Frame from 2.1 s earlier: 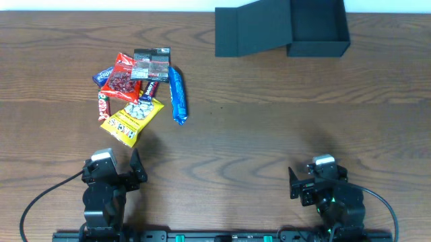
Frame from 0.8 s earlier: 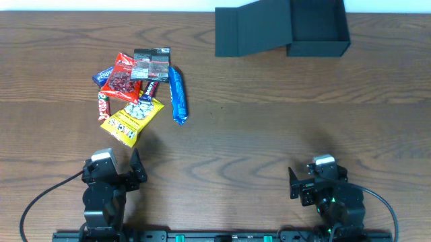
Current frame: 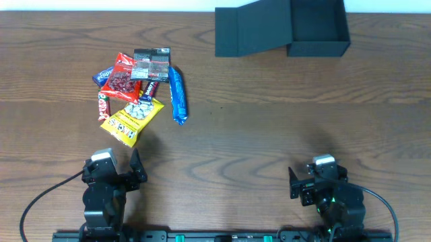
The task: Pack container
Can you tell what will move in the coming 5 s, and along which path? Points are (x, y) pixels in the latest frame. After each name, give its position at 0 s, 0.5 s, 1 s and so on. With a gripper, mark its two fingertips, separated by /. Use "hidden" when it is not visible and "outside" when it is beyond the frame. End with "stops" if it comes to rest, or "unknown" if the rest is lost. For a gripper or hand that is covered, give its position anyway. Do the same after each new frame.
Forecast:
dark box with hinged lid: (286, 28) (286, 28) (286, 28) (286, 28) (286, 28) (286, 28) (284, 39) (275, 56) (271, 59) stops
robot's right gripper: (291, 169)/(324, 161) (285, 150)/(304, 153) (282, 134)/(299, 132) (267, 63)/(295, 63) (304, 0)/(337, 6) (312, 18)/(338, 22) (306, 47)/(330, 48) (280, 79)/(308, 76) (290, 40)/(323, 40) (275, 79)/(302, 60) (274, 99)/(299, 82)

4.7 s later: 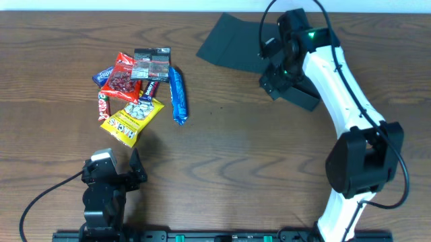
dark box with hinged lid: (271, 59) (271, 60) (266, 67) (246, 71) (249, 77) (238, 81) (239, 81) (239, 81) (239, 81) (239, 81) (234, 81)
robot's right gripper: (269, 92)/(294, 73) (283, 100)/(297, 91) (264, 100)/(264, 100) (225, 100)/(225, 100) (219, 100)/(219, 100) (208, 105)/(208, 105) (188, 104)/(218, 105) (285, 62)/(299, 63) (292, 112)/(292, 112) (276, 107)/(276, 107) (268, 107)/(268, 107)

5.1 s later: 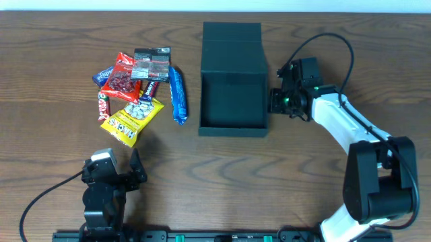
robot's left gripper: (103, 156)/(137, 151) (103, 156)/(137, 151) (103, 156)/(137, 151) (103, 156)/(137, 151) (103, 156)/(137, 151) (124, 157)/(150, 151) (131, 140)/(151, 140) (123, 131)/(143, 131) (131, 95)/(152, 82) (148, 82)/(166, 64) (144, 86)/(163, 68)
robot's right gripper: (271, 103)/(271, 103) (273, 87)/(273, 87) (265, 86)/(265, 86) (271, 84)/(271, 84) (281, 21)/(312, 20) (266, 42)/(292, 39) (257, 54)/(278, 58) (260, 17)/(284, 13) (264, 14)/(288, 11) (264, 22)/(287, 21) (264, 22)/(288, 21)

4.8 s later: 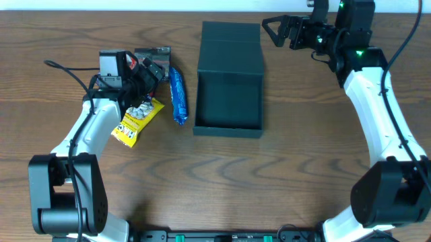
black snack packet: (152, 64) (152, 64) (152, 64) (152, 64) (154, 61) (162, 51) (170, 42) (210, 78) (218, 104) (220, 108) (221, 108)
dark blue Dairy Milk bar: (152, 83) (152, 83) (152, 83) (155, 83) (159, 83) stops
robot's left gripper: (146, 85)/(164, 67) (145, 84)/(163, 66) (147, 80)/(165, 64) (147, 78)/(164, 61) (153, 74)/(157, 69) (156, 50)/(156, 49) (160, 34)/(161, 34) (223, 83)/(223, 83) (226, 96)/(239, 88) (209, 91)/(243, 87) (229, 111)/(230, 111)
robot's right gripper: (264, 22)/(287, 21) (264, 22)/(288, 21) (265, 21)/(289, 21) (266, 22)/(288, 22) (267, 27)/(287, 28) (267, 28)/(286, 29) (282, 24)/(300, 27) (319, 23)/(334, 31) (317, 27)/(331, 34) (310, 38)/(324, 45) (316, 44)/(320, 45)

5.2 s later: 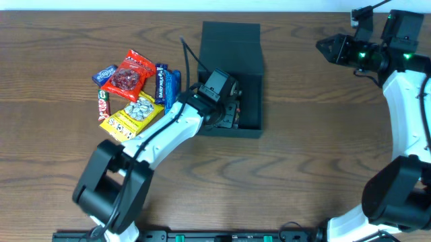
black snack packet: (221, 108) (220, 110) (220, 110) (219, 110) (217, 109) (213, 106) stops
robot's left gripper: (231, 114)/(231, 115) (229, 120)/(229, 120) (222, 111)/(223, 111) (237, 93)/(237, 93) (234, 113)/(234, 113) (226, 106)/(227, 107) (227, 80)/(228, 81) (146, 87)/(169, 80) (160, 93)/(180, 90) (168, 92)/(186, 92) (170, 94)/(186, 95)
robot's right gripper: (318, 44)/(323, 45) (318, 45)/(323, 47) (318, 48)/(322, 49) (318, 48)/(322, 49) (318, 49)/(322, 50) (318, 50)/(321, 51) (318, 50)/(321, 51) (318, 51)/(321, 52) (317, 55)/(320, 57) stops

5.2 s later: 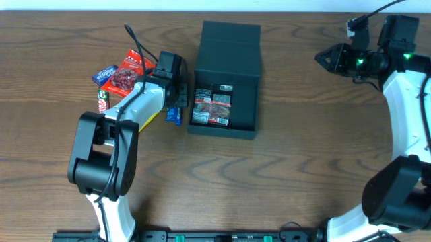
long bright blue cookie pack: (175, 97) (176, 97) (176, 93) (190, 79) (213, 86) (234, 97) (245, 103) (243, 103) (244, 103) (247, 104) (247, 104)
robot's left gripper: (171, 95)/(187, 96) (173, 96)/(184, 97) (173, 94)/(184, 95) (179, 71)/(190, 72) (234, 87)/(245, 89) (244, 94)/(255, 94) (243, 100)/(264, 98) (247, 87)/(248, 87) (239, 103)/(239, 103) (244, 105)/(244, 105) (237, 92)/(237, 93)
robot's right gripper: (316, 57)/(319, 58) (316, 58)/(319, 59) (316, 59)/(319, 60) (316, 59)/(319, 60) (315, 63)/(318, 64) (315, 70)/(318, 71) (316, 71)/(319, 72) stops

